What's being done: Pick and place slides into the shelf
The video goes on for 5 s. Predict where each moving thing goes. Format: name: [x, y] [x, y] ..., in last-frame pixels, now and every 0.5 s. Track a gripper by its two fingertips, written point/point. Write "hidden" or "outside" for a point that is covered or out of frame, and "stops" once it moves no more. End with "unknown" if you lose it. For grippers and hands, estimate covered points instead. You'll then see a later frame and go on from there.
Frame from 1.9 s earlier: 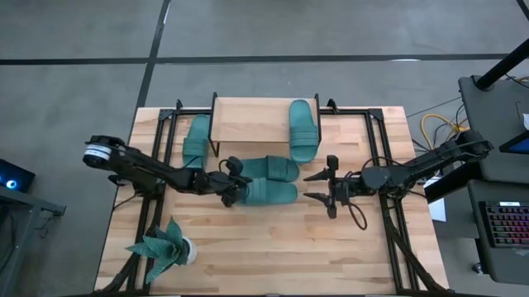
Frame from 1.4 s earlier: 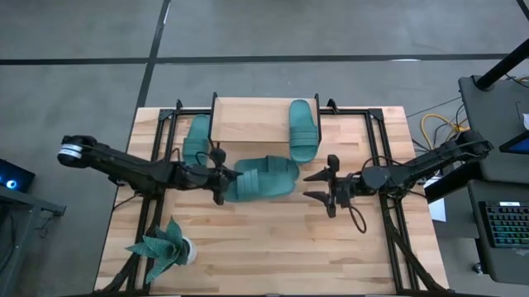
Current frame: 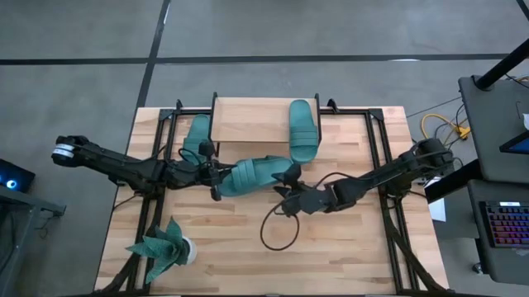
teal slide sandal: [255, 177] [254, 178] [255, 179] [262, 171] [270, 164] [272, 163] [272, 163] [267, 153] [259, 131] [262, 122] [262, 119]
robot's left gripper: [236, 167]/[236, 167] [235, 168]/[235, 168] [236, 171]/[236, 173] [224, 153]/[226, 169] [224, 163]/[225, 179] [237, 165]/[239, 179] [247, 171]/[247, 179] [246, 168]/[246, 169] [243, 149]/[243, 150] [254, 139]/[254, 140] [262, 138]/[262, 139]
robot's right gripper: [273, 186]/[272, 175] [272, 179]/[272, 172] [273, 178]/[273, 176] [280, 171]/[280, 169] [291, 163]/[291, 160] [291, 166]/[291, 163] [291, 165]/[291, 163] [292, 161]/[294, 154] [315, 136]/[324, 127] [326, 129]/[336, 120] [326, 131]/[335, 123]

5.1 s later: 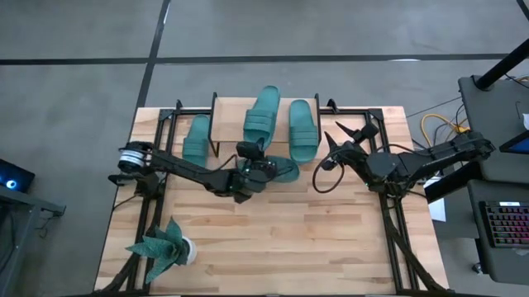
teal slide sandal: [261, 119] [264, 122] [271, 126] stops
robot's left gripper: [262, 138]/[262, 139] [266, 141]/[266, 142] [270, 143]/[271, 144] [273, 144]/[273, 146] [274, 144]/[277, 150] [275, 145]/[278, 154] [276, 149]/[279, 159] [266, 157]/[268, 173] [237, 155]/[240, 172] [219, 154]/[223, 171] [212, 154]/[216, 171]
robot's right gripper: [326, 131]/[335, 123] [326, 131]/[335, 123] [326, 132]/[335, 124] [326, 132]/[335, 124] [326, 132]/[335, 124] [326, 132]/[335, 124] [325, 133]/[335, 124] [325, 133]/[334, 124] [306, 164]/[309, 152] [291, 154]/[296, 144] [269, 148]/[273, 138]

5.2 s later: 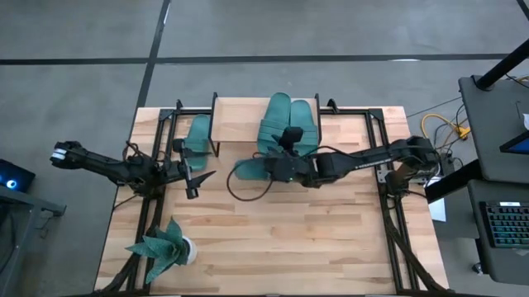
robot's right gripper: [269, 145]/[272, 136] [270, 153]/[271, 144] [274, 143]/[275, 134] [276, 136]/[276, 134] [274, 136]/[274, 136] [280, 140]/[280, 140] [279, 139]/[280, 138] [280, 142]/[281, 136] [277, 145]/[278, 139] [281, 153]/[283, 147] [290, 168]/[291, 164]

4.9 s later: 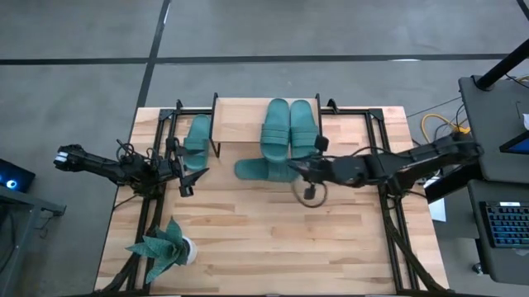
robot's left gripper: [208, 154]/[211, 170] [210, 156]/[214, 172] [219, 164]/[223, 180] [236, 172]/[238, 186] [249, 182]/[246, 195] [254, 177]/[254, 192] [260, 175]/[263, 189] [265, 174]/[267, 187] [270, 174]/[273, 187] [273, 177]/[275, 187] [274, 177]/[274, 178]
robot's right gripper: [288, 165]/[289, 160] [296, 173]/[297, 168] stops

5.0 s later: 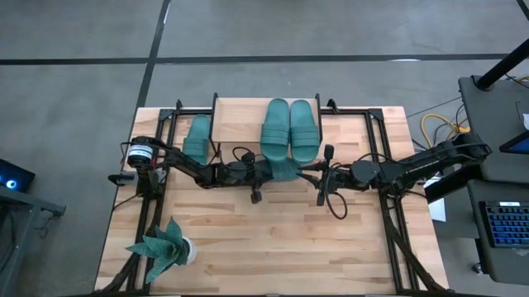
teal slide sandal: [269, 169] [267, 171] [264, 172] [264, 175] [264, 179] [265, 182] [266, 185] [265, 187] [262, 184] [258, 182] [255, 179]
robot's left gripper: [274, 177]/[274, 178] [272, 178]/[272, 178] [265, 179]/[265, 179] [265, 183]/[265, 183] [264, 186]/[264, 186] [264, 192]/[264, 195] [265, 189]/[264, 201] [271, 190]/[270, 200] [271, 195]/[270, 196] [262, 194]/[262, 194] [255, 191]/[255, 191]
robot's right gripper: [296, 172]/[296, 169] [296, 172]/[296, 169] [296, 172]/[296, 169] [296, 172]/[296, 169] [296, 172]/[296, 169] [296, 172]/[296, 169] [296, 172]/[296, 169] [296, 173]/[296, 169] [296, 173]/[296, 169] [296, 175]/[297, 172] [299, 199]/[298, 195]

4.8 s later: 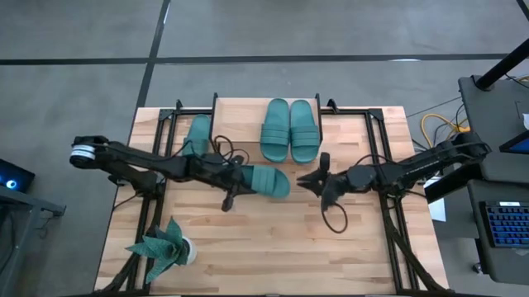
teal slide sandal: [255, 179] [255, 178] [258, 178] [259, 178] [260, 177] [260, 176] [260, 171] [264, 168] [272, 169] [278, 169] [278, 170]
robot's left gripper: [257, 191]/[257, 191] [256, 190]/[256, 190] [258, 191]/[258, 191] [259, 190]/[259, 190] [259, 189]/[259, 189] [259, 189]/[259, 189] [258, 186]/[257, 190] [241, 176]/[236, 190] [224, 174]/[222, 187] [235, 168]/[235, 180] [234, 156]/[237, 168]
robot's right gripper: [297, 184]/[296, 181] [301, 205]/[298, 197] [300, 202]/[298, 196] [296, 195]/[294, 188] [289, 189]/[287, 181] [279, 179]/[278, 174] [281, 176]/[281, 175] [288, 168]/[288, 167] [302, 174]/[302, 173] stops

